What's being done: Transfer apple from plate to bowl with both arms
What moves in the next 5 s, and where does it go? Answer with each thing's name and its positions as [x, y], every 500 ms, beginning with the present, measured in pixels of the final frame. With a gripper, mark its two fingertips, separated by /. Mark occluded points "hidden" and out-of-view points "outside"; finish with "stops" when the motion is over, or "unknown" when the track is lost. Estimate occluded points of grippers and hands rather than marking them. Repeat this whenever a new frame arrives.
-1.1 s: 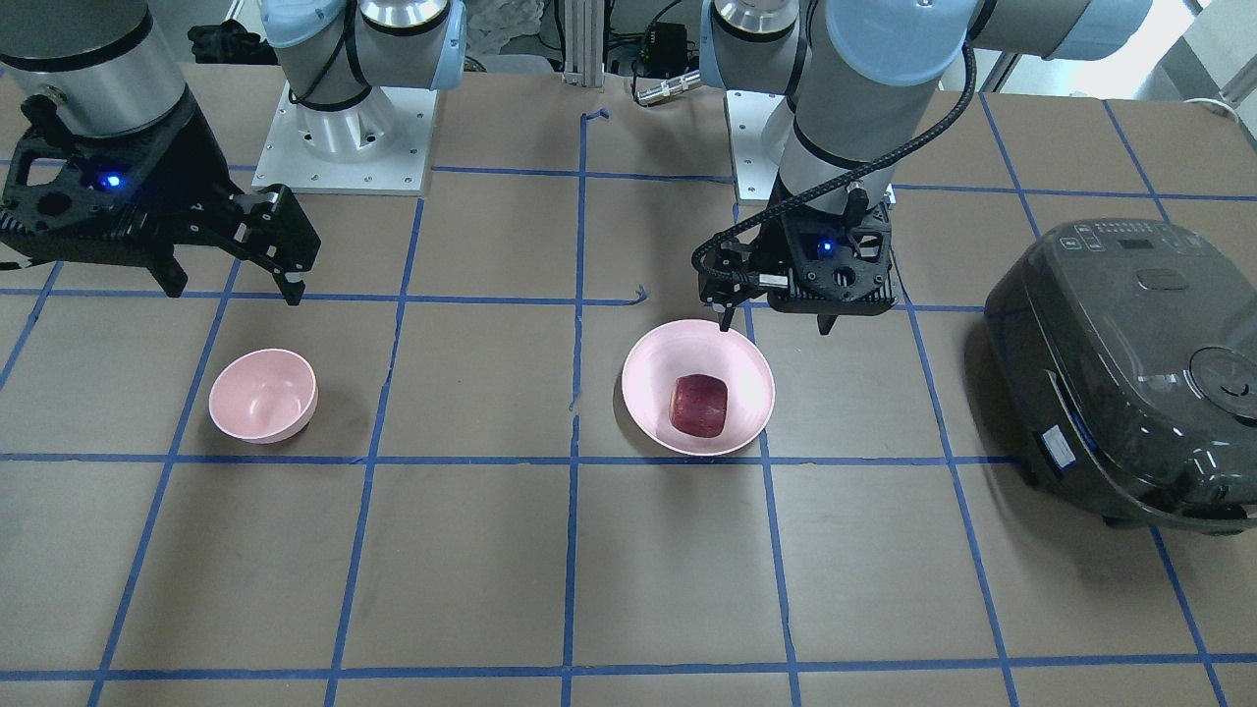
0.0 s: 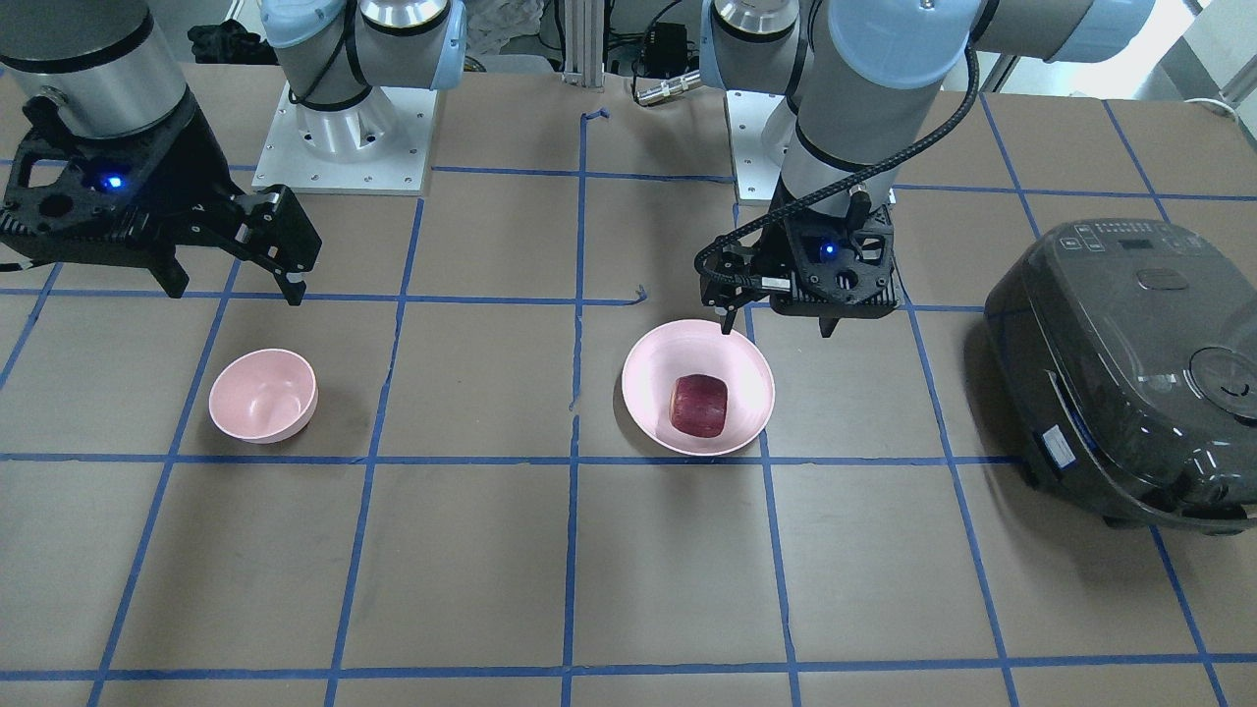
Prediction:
small pink bowl: [263, 397] [263, 397] [263, 397] [263, 397] [263, 397] [263, 397] [263, 397] [261, 398] [256, 401] [252, 403] [307, 408]
robot's left gripper: [819, 326]/[732, 325] [821, 330]/[734, 329] [819, 328]/[732, 327] [818, 329]/[731, 327] [817, 328]/[731, 327] [816, 328]/[730, 326] [809, 330]/[725, 328] [791, 336]/[708, 333] [774, 342]/[696, 338] [761, 356]/[687, 352] [742, 388]/[674, 383]
robot's right gripper: [295, 297]/[188, 290] [298, 300]/[190, 294] [298, 301]/[191, 296] [298, 301]/[191, 296] [292, 302]/[186, 296] [271, 302]/[161, 304] [189, 339]/[95, 336] [211, 389]/[136, 391] [228, 405]/[187, 407] [216, 406]/[212, 406] [222, 420]/[218, 420]

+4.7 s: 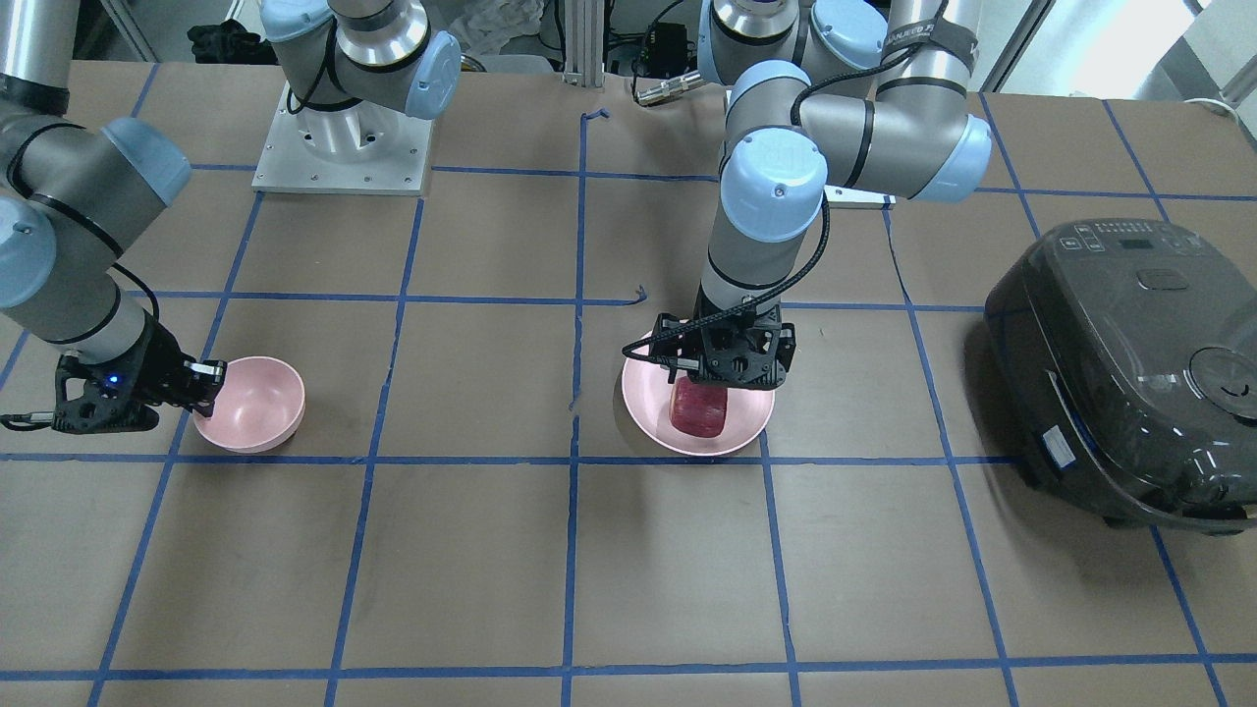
dark red apple: [699, 405] [699, 405] [698, 405] [695, 405] [651, 405] [587, 405] [533, 402] [493, 396] stops
small pink bowl: [249, 405] [357, 410] [439, 411] [468, 400] [477, 397] stops
robot's left gripper: [752, 373]/[681, 369] [738, 401]/[671, 396] [731, 408]/[671, 404] [722, 407]/[674, 403] [703, 410]/[653, 408] [633, 410]/[581, 414] [540, 390]/[489, 400] [516, 382]/[467, 391] [536, 387]/[476, 399] [601, 382]/[525, 385] [772, 348]/[691, 343]
robot's right gripper: [211, 410]/[207, 410] [278, 425]/[274, 425] [418, 406]/[414, 406] [440, 391]/[431, 390] [414, 411]/[341, 405] [321, 362]/[217, 348] [309, 322]/[201, 305] [321, 322]/[218, 306] stops

